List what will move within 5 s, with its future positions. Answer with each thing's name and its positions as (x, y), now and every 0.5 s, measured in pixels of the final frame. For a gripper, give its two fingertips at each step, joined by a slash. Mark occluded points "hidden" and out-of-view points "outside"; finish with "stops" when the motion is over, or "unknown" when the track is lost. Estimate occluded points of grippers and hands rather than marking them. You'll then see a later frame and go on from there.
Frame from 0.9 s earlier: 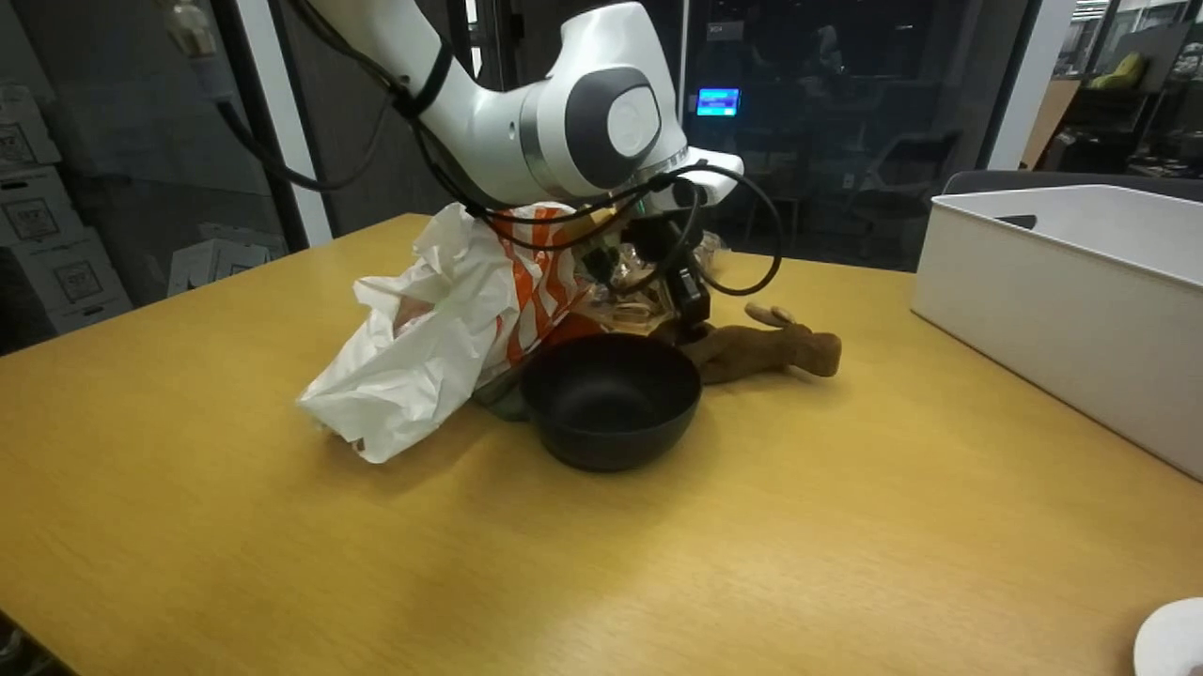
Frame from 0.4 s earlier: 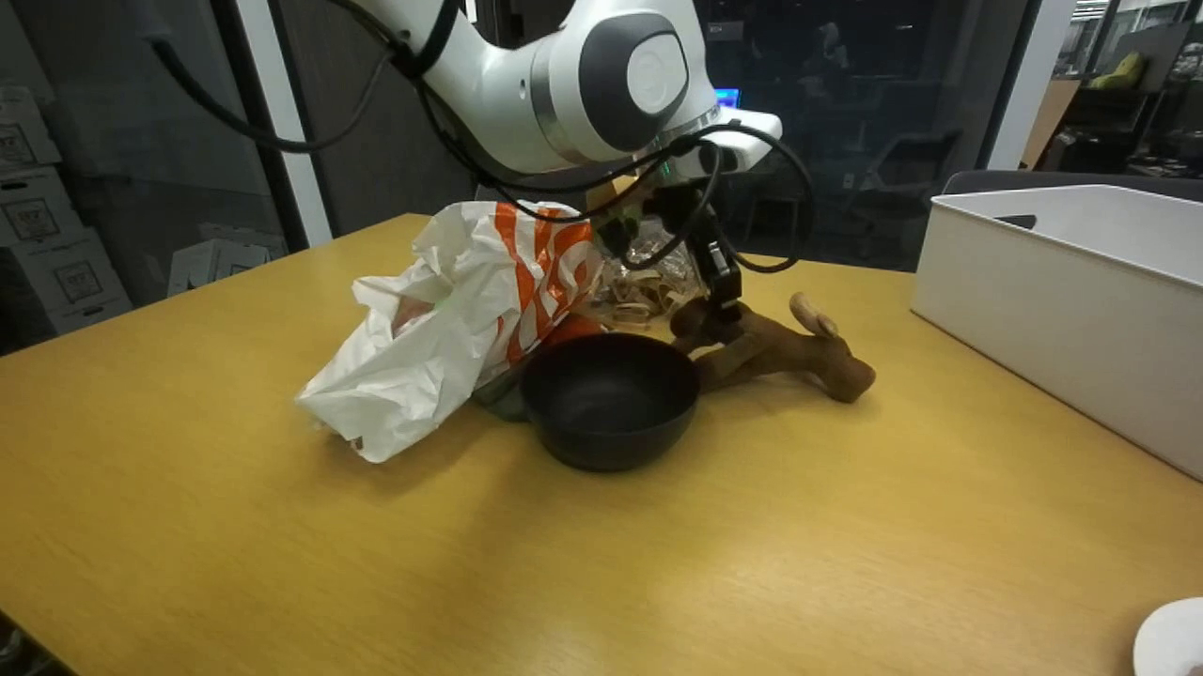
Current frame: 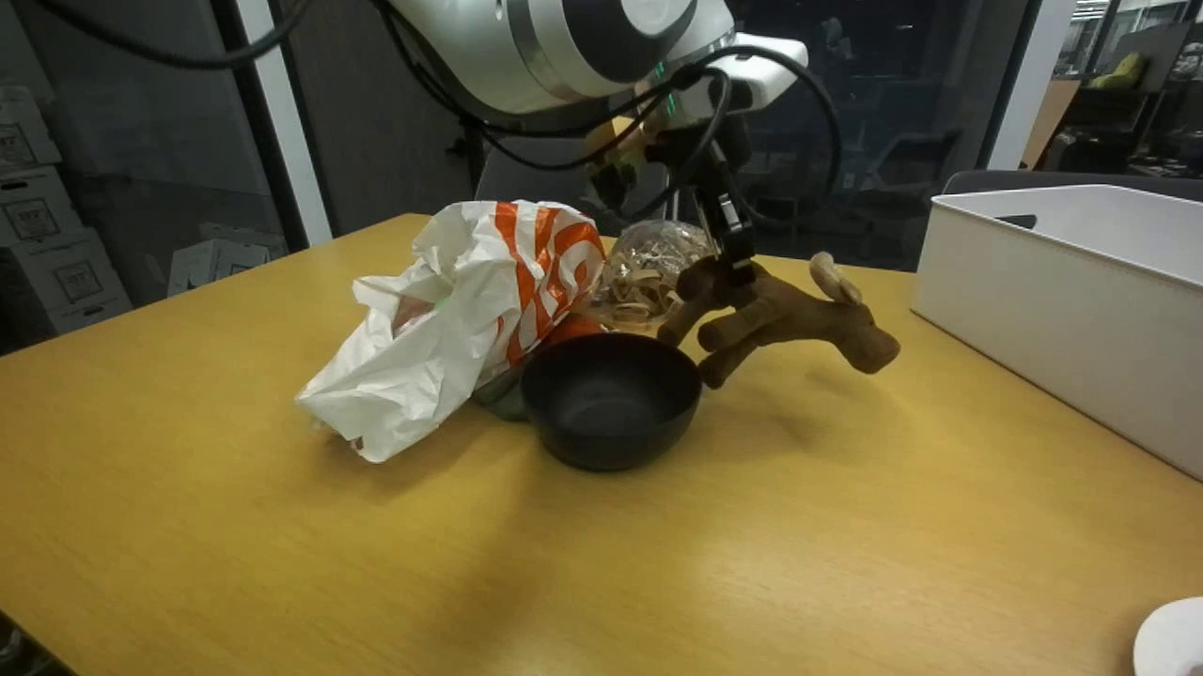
brown plush moose: (774, 315) (747, 239) (573, 165) (370, 140) (257, 206) (350, 278) (414, 283) (475, 288) (498, 299) (498, 312) (497, 312)
white and orange plastic bag: (455, 321) (455, 321) (455, 321) (455, 321) (455, 321) (457, 321) (461, 320) (465, 319) (473, 320) stops
gripper: (746, 284)/(743, 278) (712, 200)/(709, 194) (542, 122)/(537, 116) (344, 84)/(336, 77) (222, 164)/(213, 157) (332, 242)/(328, 238) (422, 245)/(420, 241) (477, 268)/(475, 265) (511, 292)/(509, 289) (512, 307)/(500, 291) (501, 272)/(473, 243)

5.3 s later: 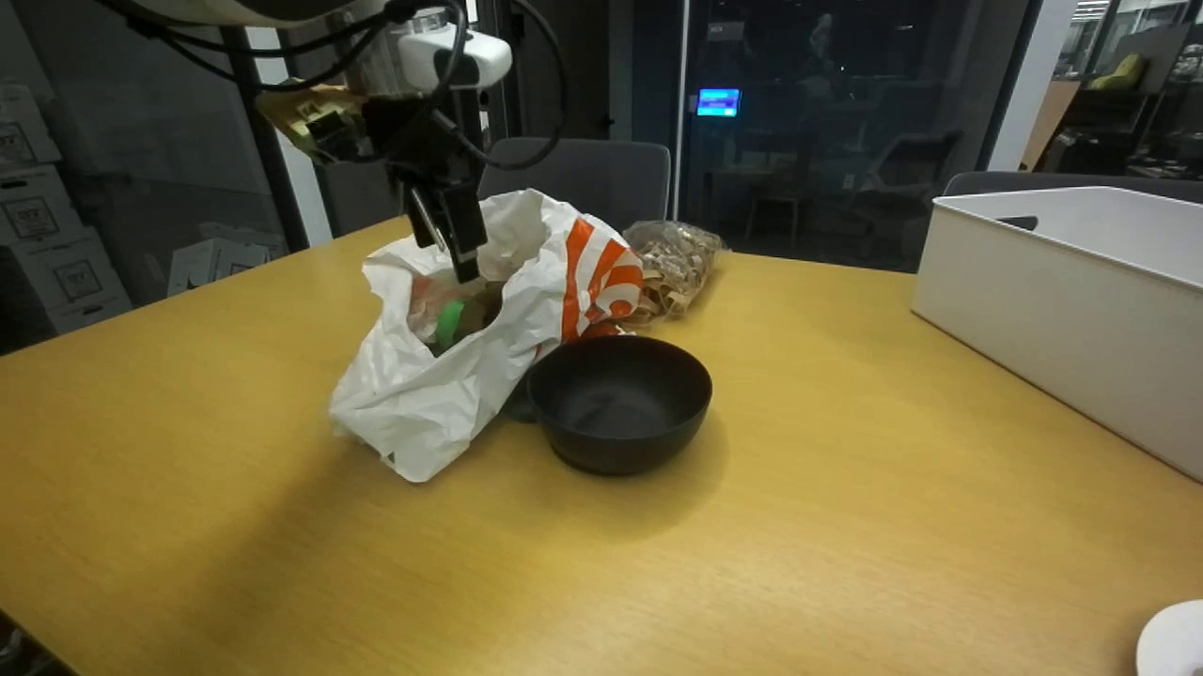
white and orange plastic bag: (479, 323) (481, 324) (482, 324) (483, 325) (481, 322) (478, 320) (477, 287) (472, 276) (448, 288) (441, 297) (442, 297)
black bowl: (620, 404) (620, 404) (620, 404) (620, 404) (620, 404) (620, 404) (620, 404) (642, 405) stops
gripper: (468, 279)/(429, 248) (432, 350)/(376, 319) (419, 355)/(361, 330) (443, 367)/(401, 355) (432, 365)/(423, 362) (414, 359)/(412, 359) (412, 272)/(411, 272) (391, 172)/(389, 171) (275, 219)/(272, 218) (278, 265)/(260, 257) (319, 179)/(243, 148)

